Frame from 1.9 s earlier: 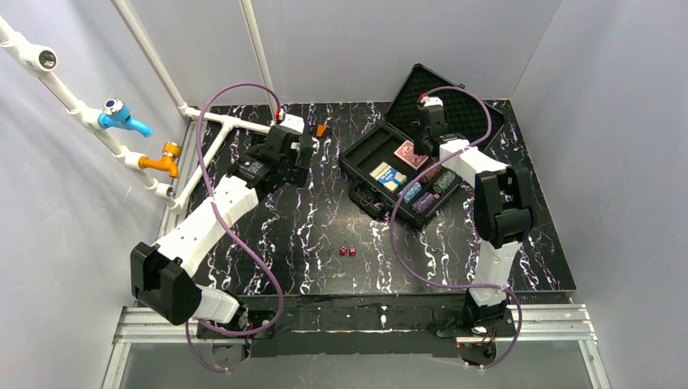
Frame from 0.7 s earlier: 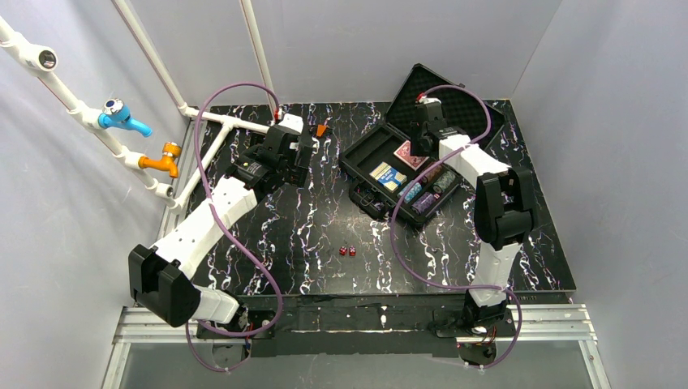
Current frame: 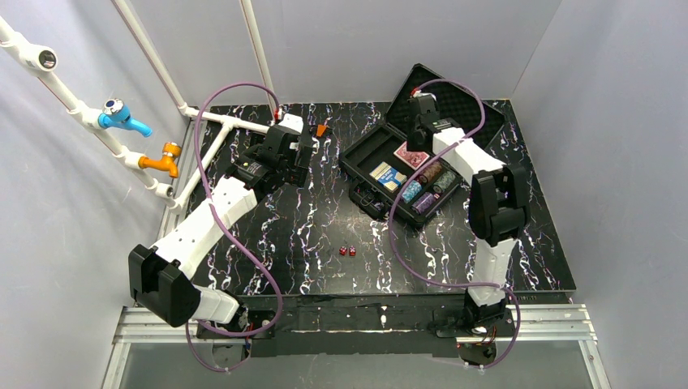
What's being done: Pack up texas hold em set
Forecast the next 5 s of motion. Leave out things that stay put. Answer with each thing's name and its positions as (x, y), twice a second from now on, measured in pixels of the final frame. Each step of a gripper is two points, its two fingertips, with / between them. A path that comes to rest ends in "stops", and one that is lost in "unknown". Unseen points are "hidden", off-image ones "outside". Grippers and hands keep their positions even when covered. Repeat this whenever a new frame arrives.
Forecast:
right gripper: (409, 148)/(419, 152) (406, 153)/(418, 157) (405, 162)/(417, 167) (402, 161)/(415, 166) (383, 176)/(396, 180) (370, 202)/(382, 207) (360, 238)/(371, 243) (353, 251)/(368, 260) (347, 256)/(364, 263) (346, 257)/(362, 261) (348, 256)/(360, 258)

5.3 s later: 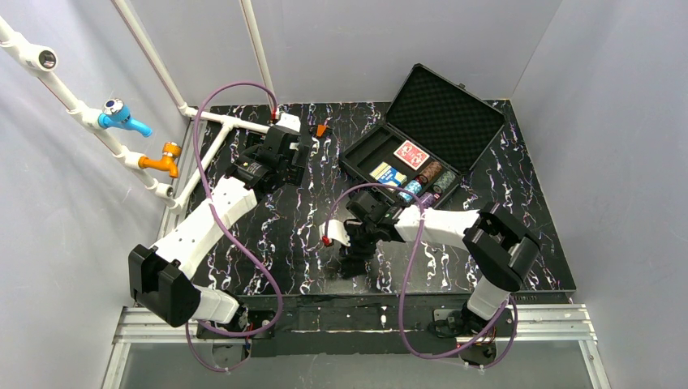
right gripper: (348, 255)/(358, 257) (348, 252)/(358, 254) (348, 242)/(358, 245) (353, 228)/(362, 231) (362, 210)/(370, 215) (395, 186)/(403, 189) (415, 177)/(424, 180) (418, 176)/(427, 180) (416, 178)/(425, 181) stops

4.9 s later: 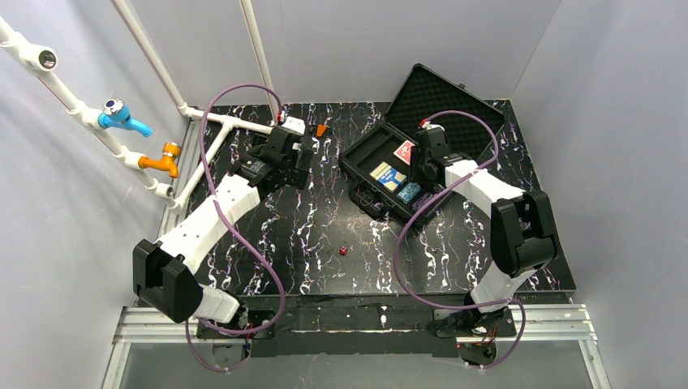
right gripper: (412, 178)/(425, 183) (414, 177)/(427, 182) (409, 177)/(424, 180) (387, 187)/(403, 192) (362, 215)/(376, 222) (344, 248)/(360, 258) (338, 256)/(353, 265) (336, 256)/(350, 264) (337, 252)/(349, 259) (338, 249)/(348, 254) (343, 240)/(351, 246)

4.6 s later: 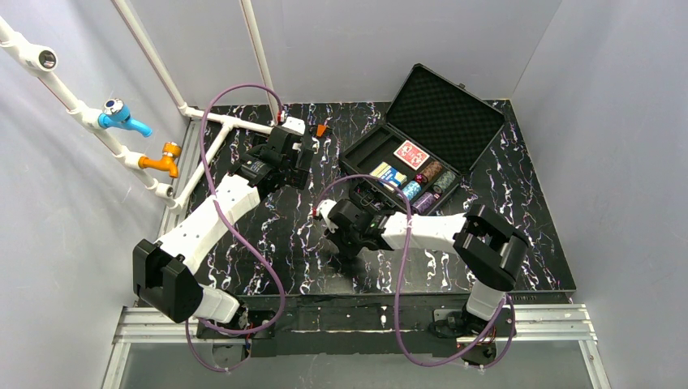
right gripper: (339, 248)/(347, 254) (344, 239)/(352, 244) (350, 228)/(359, 233) (368, 208)/(377, 213) (412, 194)/(420, 198) (427, 194)/(435, 198) (430, 192)/(439, 196) (428, 190)/(439, 194) (436, 182)/(448, 188) (445, 174)/(457, 181) (452, 165)/(465, 173)

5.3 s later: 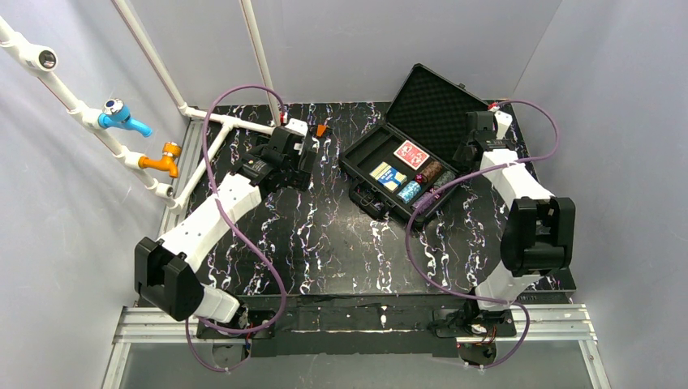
black poker case: (420, 148) (420, 148) (420, 148) (420, 148) (416, 150) (408, 152) (397, 157) (380, 169) (370, 173) stops
red die: (420, 178) (420, 178) (420, 178) (420, 178) (419, 180) (417, 184) (413, 187) (403, 195) (395, 199) stops
red die: (435, 193) (435, 193) (435, 193) (435, 193) (435, 193) (434, 193) (432, 193) (422, 197) (415, 200) stops
left gripper: (306, 191)/(292, 187) (326, 187)/(312, 182) (349, 164)/(337, 160) (356, 155)/(344, 152) (349, 163)/(337, 160) (339, 176)/(326, 172) (330, 191)/(317, 188) (320, 216)/(307, 214) (313, 219)/(299, 217) (311, 208)/(297, 206) (312, 190)/(301, 184)
right gripper: (455, 160)/(468, 168) (459, 159)/(470, 166) (461, 160)/(471, 166) (460, 162)/(471, 169) (458, 165)/(469, 171) (455, 168)/(466, 174) (451, 169)/(462, 177) (431, 154)/(449, 163) (440, 134)/(455, 143) (445, 124)/(457, 135) (447, 121)/(455, 134)

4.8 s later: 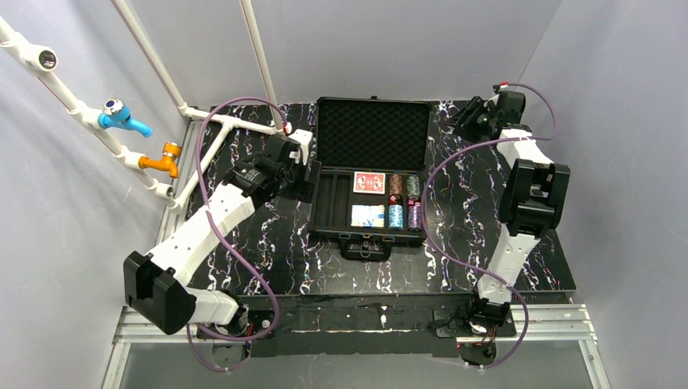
black poker case: (370, 173) (370, 173) (369, 173) (369, 178) (369, 183) (369, 190) (369, 196) (369, 204) stops
left gripper: (311, 202)/(297, 199) (314, 166)/(308, 154) (321, 140)/(320, 122) (324, 141)/(322, 124) (321, 151)/(319, 133) (320, 161)/(317, 144) (320, 170)/(317, 153) (310, 198)/(309, 179) (305, 211)/(304, 192) (305, 215)/(303, 196) (321, 208)/(313, 196)
right gripper: (450, 122)/(460, 135) (439, 117)/(445, 131) (426, 109)/(434, 124) (418, 107)/(433, 121) (415, 114)/(431, 126) (409, 127)/(425, 136) (402, 138)/(419, 146) (392, 148)/(409, 156) (385, 169)/(402, 175) (379, 196)/(397, 197) (391, 215)/(406, 222)

